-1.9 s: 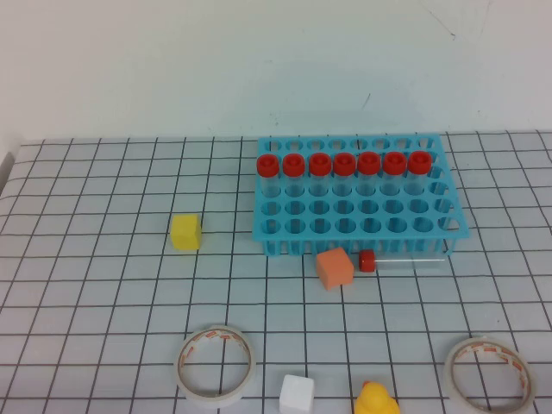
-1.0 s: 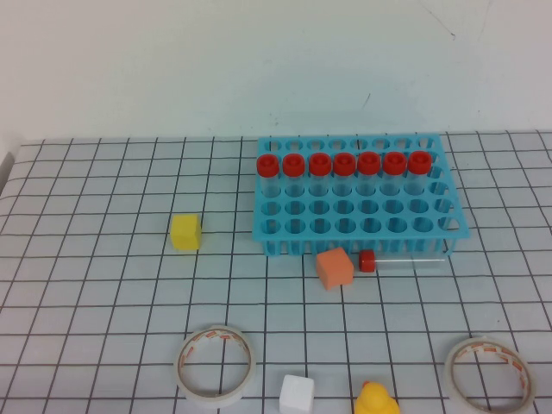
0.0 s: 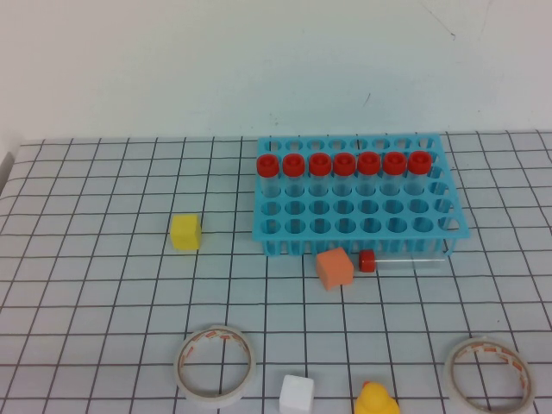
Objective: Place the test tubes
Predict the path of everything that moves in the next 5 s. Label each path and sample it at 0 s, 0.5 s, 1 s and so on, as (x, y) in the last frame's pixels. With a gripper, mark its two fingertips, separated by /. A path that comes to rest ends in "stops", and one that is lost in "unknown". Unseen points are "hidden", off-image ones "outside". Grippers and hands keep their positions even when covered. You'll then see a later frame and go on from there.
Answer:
clear test tube with red cap: (403, 260) (403, 260) (403, 260) (403, 260) (403, 260) (403, 260) (403, 260) (403, 261) (402, 262) (396, 270) (289, 206)
orange cube: (335, 268) (335, 268) (335, 268) (335, 268) (335, 268) (335, 268) (335, 268) (335, 268) (335, 268) (333, 268) (324, 274)
right gripper: outside outside outside (442, 306)/(440, 280) (430, 287)/(429, 262) (421, 289)/(420, 262) (412, 291)/(411, 261) (407, 290)/(407, 261) (405, 288)/(404, 260) (398, 288)/(398, 267) (284, 220)/(294, 195)

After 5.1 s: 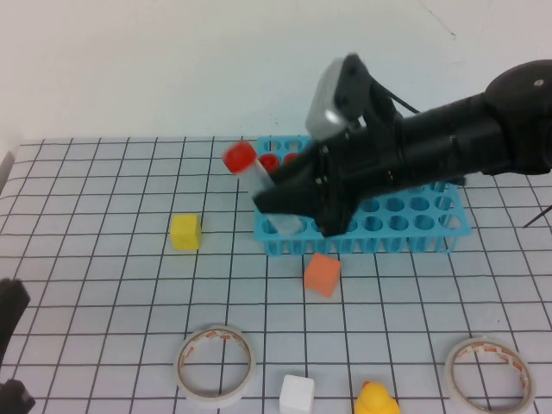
clear test tube with red cap: (263, 189) (151, 249) (77, 295) (66, 309) (60, 306) (47, 298) (29, 284) (13, 215) (80, 137) (258, 147) (371, 135)
left gripper: (22, 286)/(0, 278) (58, 276)/(6, 256) (76, 268)/(17, 244) (71, 267)/(26, 247) (73, 270)/(27, 246) (68, 269)/(19, 242) (51, 259)/(4, 235) (36, 183)/(0, 169) (110, 102)/(84, 87) (300, 121)/(273, 95) (409, 102)/(381, 83)
right gripper: (256, 203)/(268, 177) (147, 269)/(156, 230) (75, 319)/(84, 271) (117, 351)/(120, 306) (305, 359)/(293, 321) (470, 332)/(457, 298) outside outside outside outside outside

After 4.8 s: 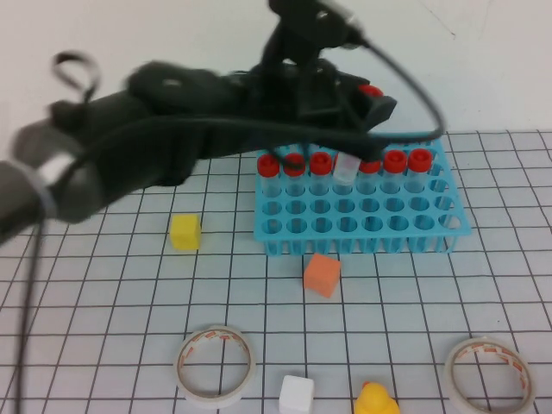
clear test tube with red cap: (356, 135) (394, 135) (433, 135) (452, 142) (442, 160) (440, 167) (439, 172) (440, 178) stops
left gripper: (393, 103)/(366, 83) (432, 101)/(403, 83) (471, 99)/(441, 84) (489, 106)/(459, 93) (475, 125)/(447, 112) (470, 134)/(443, 122) (468, 140)/(439, 129) (461, 103)/(430, 90) (455, 64)/(421, 47) outside (43, 19)/(24, 10)

